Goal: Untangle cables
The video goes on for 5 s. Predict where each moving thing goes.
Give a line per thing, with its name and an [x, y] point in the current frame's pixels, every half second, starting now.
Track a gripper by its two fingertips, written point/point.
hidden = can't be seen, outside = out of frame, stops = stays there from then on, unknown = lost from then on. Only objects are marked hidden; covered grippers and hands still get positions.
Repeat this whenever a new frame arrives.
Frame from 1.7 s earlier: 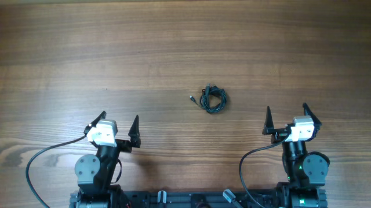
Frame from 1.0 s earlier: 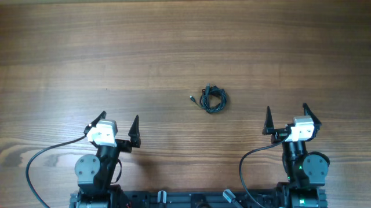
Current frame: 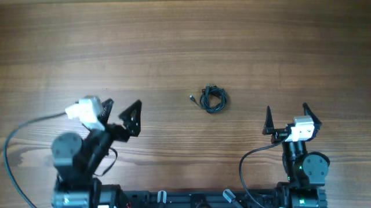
tangled black cable bundle: [212, 99] [213, 99] [214, 100] [214, 101] [212, 101] [209, 101] [206, 101] [198, 103] [196, 103] [192, 99] [181, 91]
robot's left gripper: [112, 100]/[139, 101] [183, 94]/[209, 100] [213, 96]/[231, 101] [224, 101]/[225, 101] [200, 97]/[212, 76] [198, 83]/[213, 95] [199, 93]/[200, 93] [169, 87]/[189, 84] [182, 106]/[189, 102] [178, 103]/[178, 102] [162, 87]/[162, 87]
robot's right gripper: [269, 107]/[302, 104] [269, 107]/[303, 104] [269, 107]/[303, 104] [269, 107]/[303, 104] [269, 107]/[303, 104] [269, 107]/[303, 104] [269, 107]/[303, 104] [269, 107]/[303, 104] [269, 107]/[303, 104] [269, 107]/[303, 104] [246, 119]/[263, 110]

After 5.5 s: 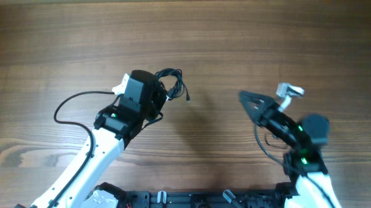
tangled black cable bundle: [170, 84] [188, 97] [188, 97] [175, 87] [162, 78] [165, 82] [168, 85] [172, 89] [180, 89] [181, 90] [177, 91]
robot's left gripper: [162, 92]/[162, 91] [183, 99]/[183, 99] [176, 102]/[187, 102] [172, 100]/[173, 100] [151, 86]/[151, 86] [166, 92]/[166, 92] [171, 88]/[171, 88] [160, 95]/[160, 95] [169, 95]/[169, 95] [168, 91]/[168, 90] [158, 89]/[158, 89]
robot's right gripper: [242, 93]/[243, 99] [200, 96]/[202, 97] [197, 105]/[197, 105] [201, 102]/[205, 100] [170, 101]/[177, 106] [175, 91]/[177, 96] [178, 89]/[178, 90] [188, 82]/[195, 93] [179, 96]/[182, 104] [180, 104]/[181, 106] [187, 93]/[187, 94]

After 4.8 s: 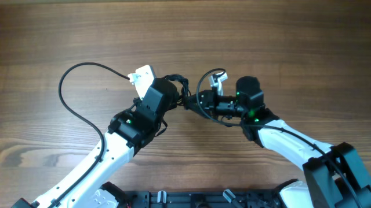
tangled black cable bundle: [176, 90] [179, 93] [187, 95] [186, 94] [191, 104] [194, 103] [188, 99] [178, 95] [172, 92] [168, 95] [174, 96]
robot's left gripper: [159, 88]/[159, 88] [167, 97]/[167, 97] [188, 98]/[188, 98] [170, 84]/[170, 84] [185, 106]/[185, 106] [181, 102]/[195, 109] [174, 102]/[189, 101] [172, 97]/[172, 97] [169, 96]/[169, 96] [167, 96]/[167, 96] [171, 97]/[171, 97]
robot's right gripper: [184, 101]/[185, 102] [190, 89]/[190, 90] [186, 95]/[188, 95] [201, 91]/[215, 92] [198, 109]/[205, 94] [197, 101]/[197, 101] [192, 98]/[193, 98] [178, 110]/[195, 100] [171, 105]/[192, 94] [179, 107]/[179, 106] [185, 97]/[185, 97]

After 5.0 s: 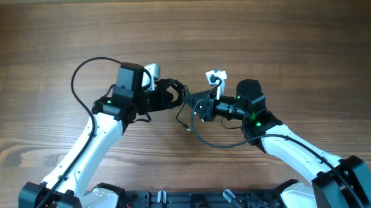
tangled black cable bundle: [174, 96] [180, 96] [186, 96] [178, 92] [180, 94] [184, 102] [179, 102] [173, 96] [176, 110] stops
robot's left gripper: [171, 97]/[171, 97] [179, 103]/[179, 103] [176, 100]/[191, 108] [182, 95]/[182, 95] [175, 92]/[176, 92] [181, 99]/[181, 99] [174, 95]/[174, 95] [167, 89]/[167, 89] [173, 100]/[174, 100] [173, 101]/[174, 101] [178, 102]/[178, 102]
robot's right gripper: [185, 97]/[185, 97] [193, 104]/[204, 92] [195, 98]/[196, 98] [197, 95]/[198, 95] [195, 93]/[205, 81] [191, 93]/[194, 90] [187, 104]/[187, 103] [185, 98]/[192, 90] [182, 104]/[190, 101] [179, 109]/[186, 110] [178, 106]/[182, 107]

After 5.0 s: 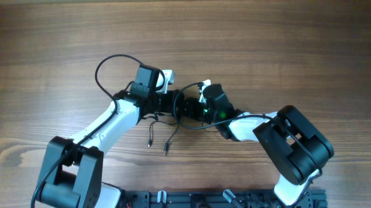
tangled black cable bundle: [176, 111] [165, 98] [173, 88] [171, 81] [170, 86] [163, 85] [170, 90] [179, 88] [177, 98] [170, 77] [180, 85]
robot's left gripper: [178, 102]/[178, 102] [158, 95]/[158, 95] [167, 83]/[167, 83] [164, 75]/[164, 76] [166, 77]/[166, 77] [148, 71]/[148, 71] [141, 86]/[144, 75] [165, 80]/[181, 78] [167, 88]/[168, 88] [157, 72]/[157, 72] [153, 74]/[170, 71]
robot's right gripper: [178, 106]/[182, 107] [179, 97]/[179, 97] [185, 88]/[193, 88] [186, 99]/[201, 101] [168, 99]/[183, 101] [205, 74]/[219, 77] [176, 100]/[187, 93] [189, 89]/[208, 87] [192, 87]/[212, 87] [182, 89]/[197, 86] [181, 89]/[182, 88]

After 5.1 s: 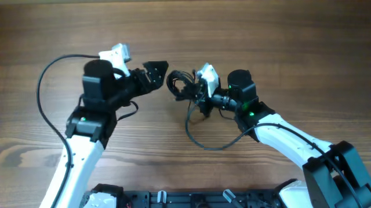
tangled black cable bundle: [182, 87] [181, 92] [169, 68] [180, 75] [185, 85] [182, 84] [179, 83] [171, 79] [182, 87] [178, 86] [171, 84]
robot's left gripper: [146, 71]/[167, 65] [174, 87]/[175, 81] [165, 65]/[165, 65] [175, 70]/[175, 70] [183, 83]/[183, 83] [188, 81]/[188, 81] [173, 86]/[173, 86] [169, 74]/[169, 74] [176, 85]/[176, 85] [185, 88]/[185, 88] [172, 87]/[172, 87]
robot's right gripper: [183, 90]/[184, 89] [180, 96]/[180, 94] [181, 103]/[191, 90] [173, 97]/[173, 97] [190, 89]/[190, 89] [182, 84]/[196, 90] [195, 98]/[198, 93] [168, 97]/[169, 98] [183, 90]/[183, 90] [178, 87]/[186, 87] [201, 98]/[205, 74]

